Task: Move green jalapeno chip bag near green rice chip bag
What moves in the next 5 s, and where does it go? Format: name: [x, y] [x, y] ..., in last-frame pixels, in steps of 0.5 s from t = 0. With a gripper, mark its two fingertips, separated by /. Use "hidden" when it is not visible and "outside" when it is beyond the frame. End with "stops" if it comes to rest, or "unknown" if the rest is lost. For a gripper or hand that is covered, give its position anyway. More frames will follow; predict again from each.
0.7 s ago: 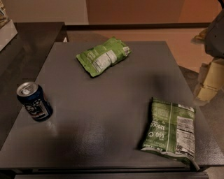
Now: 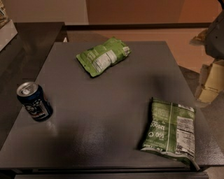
dark green jalapeno chip bag: [170, 130] [170, 130] [170, 130] [170, 130] [170, 130] [170, 131] [169, 130] [167, 125] [163, 114] [156, 100] [145, 81]
robot gripper with tan fingers: [190, 43]/[198, 106] [183, 59]/[200, 124] [175, 72]/[199, 137] [165, 83]/[197, 147] [156, 95]/[195, 158] [154, 101]/[195, 159] [157, 110]/[187, 150] [159, 112]/[180, 138] [159, 102]/[172, 120] [156, 88]/[163, 102] [147, 70]/[151, 84]

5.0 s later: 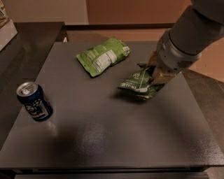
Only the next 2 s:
dark green jalapeno chip bag: [145, 81] [136, 70] [131, 67] [128, 67] [126, 68]
robot gripper with tan fingers: [147, 70]/[151, 84] [136, 60]/[139, 72] [131, 57]/[133, 68] [128, 56]/[131, 68] [125, 56]/[128, 67]

